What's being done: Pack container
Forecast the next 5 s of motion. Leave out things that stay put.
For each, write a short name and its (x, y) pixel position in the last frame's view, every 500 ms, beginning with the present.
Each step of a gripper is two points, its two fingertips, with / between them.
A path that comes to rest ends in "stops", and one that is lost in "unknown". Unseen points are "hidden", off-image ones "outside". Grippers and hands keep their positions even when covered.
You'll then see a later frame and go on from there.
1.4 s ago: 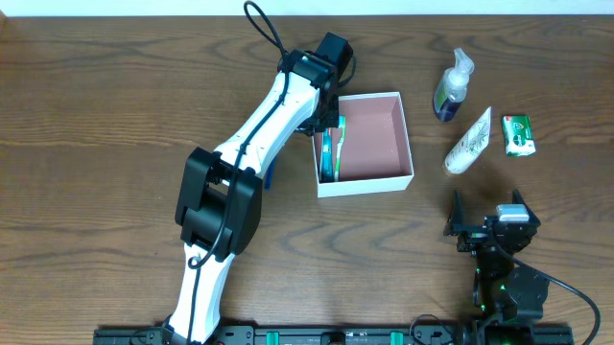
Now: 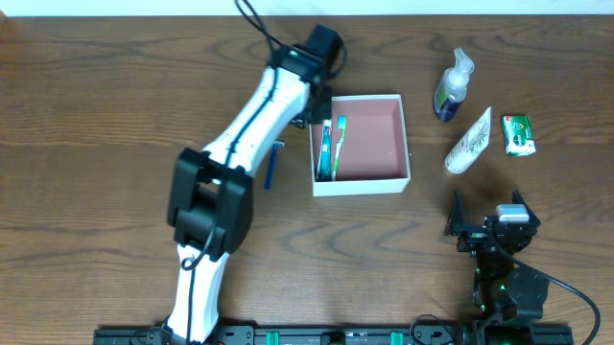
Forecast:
robot's left gripper: (302, 115)/(310, 116) (229, 95)/(247, 92) (239, 145)/(255, 144) (245, 164)/(260, 163) (249, 156)/(264, 157) (260, 157)/(274, 159) (261, 162)/(275, 164) (263, 160)/(275, 162) (263, 163)/(275, 164) (263, 165)/(275, 166) (269, 163)/(270, 163)

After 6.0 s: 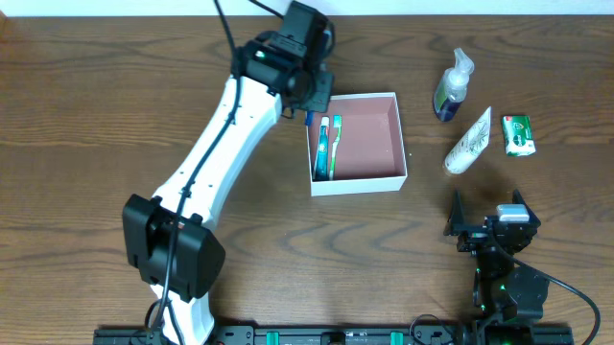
blue razor: (312, 96) (326, 126) (323, 144) (318, 146) stops
robot's left gripper: (314, 93)/(316, 93) (327, 114)/(328, 114) (320, 132)/(321, 132) (317, 133)/(322, 132) (317, 133)/(323, 132) (308, 100)/(330, 100) (183, 92)/(234, 83) (98, 104)/(145, 81) stops
robot's right gripper: (458, 192)/(513, 191) (458, 192)/(513, 191) (458, 192)/(513, 191) (458, 192)/(513, 191) (458, 192)/(513, 191) (458, 192)/(513, 191) (458, 192)/(513, 191) (458, 192)/(513, 191) (459, 192)/(513, 191) (507, 181)/(582, 192) (562, 129)/outside

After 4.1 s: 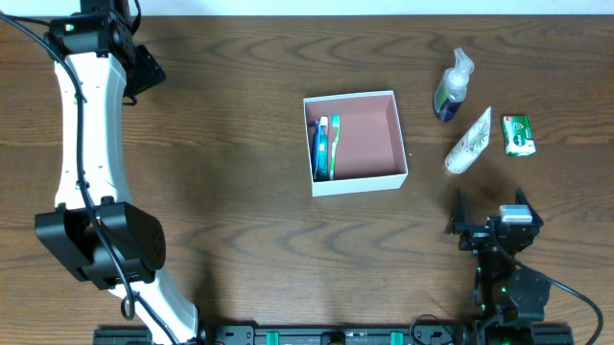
white leaf-print tube: (469, 143) (469, 143) (469, 143) (469, 143) (469, 143) (469, 143) (469, 143) (469, 143) (467, 144) (461, 75) (427, 44)
robot's right gripper: (461, 190)/(516, 189) (517, 184)/(597, 199) (551, 100)/outside (478, 80)/(541, 60) (477, 92)/(534, 98) (462, 108)/(513, 121) (472, 116)/(494, 124) (472, 125)/(494, 134) (483, 128)/(483, 128) (487, 58)/(487, 58) (447, 26)/(447, 26)

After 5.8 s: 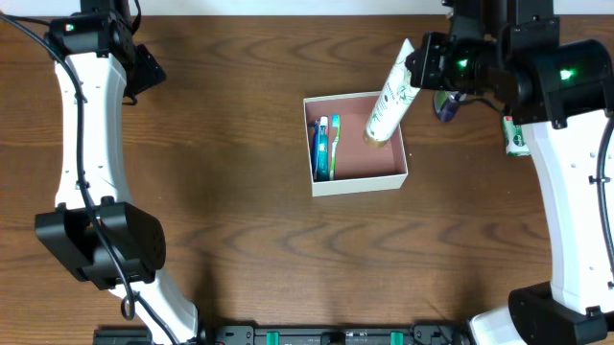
white leaf-print tube: (392, 95) (384, 109) (395, 135) (395, 137) (385, 139) (391, 133) (391, 135) stops
robot's right gripper: (408, 61)/(408, 61) (398, 81)/(398, 81) (402, 93)/(402, 93) (403, 86)/(409, 86) (456, 53)/(475, 59) (473, 48)/(496, 55) (450, 65)/(472, 68) (452, 69)/(474, 69) (445, 65)/(476, 61) (449, 65)/(479, 61) (448, 69)/(473, 65)

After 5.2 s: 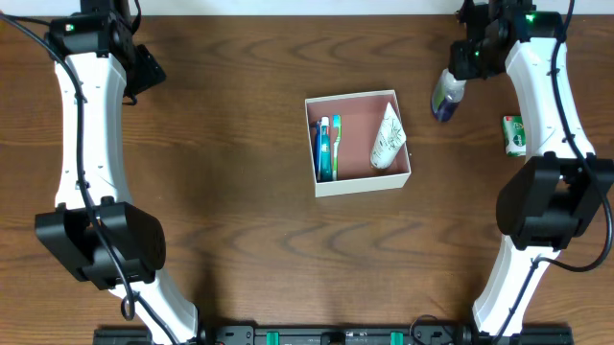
clear pump bottle of blue soap: (450, 88) (450, 65) (427, 49) (396, 64) (386, 80) (385, 95) (384, 105) (382, 110) (380, 115) stops
robot's right gripper: (455, 68)/(466, 67) (456, 57)/(466, 56) (446, 14)/(456, 14) (392, 39)/(402, 37) (392, 53)/(402, 51) (390, 74)/(400, 72) (387, 83)/(397, 81) (380, 83)/(400, 79) (381, 79)/(406, 75) (496, 54)/(540, 57) (516, 133)/(560, 141)

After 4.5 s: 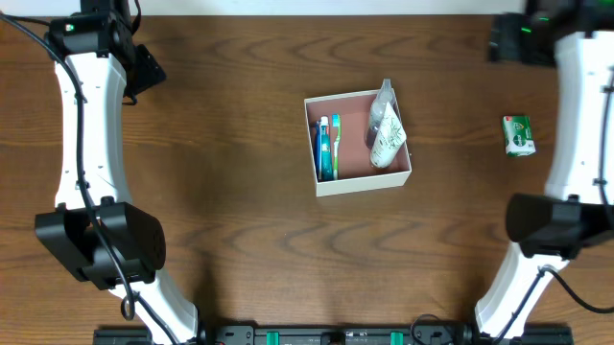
green and white soap packet: (518, 135) (518, 135) (518, 135) (518, 135) (518, 135) (518, 135) (519, 132) (537, 67) (450, 26) (322, 34) (327, 76)
robot's right gripper: (496, 54)/(540, 57) (516, 133)/(560, 141) (515, 133)/(561, 137) (501, 132)/(544, 136) (499, 132)/(541, 135) (496, 137)/(537, 139) (509, 134)/(525, 135) (538, 77)/(556, 80) outside (301, 38)/(319, 28) (315, 78)/(334, 74)

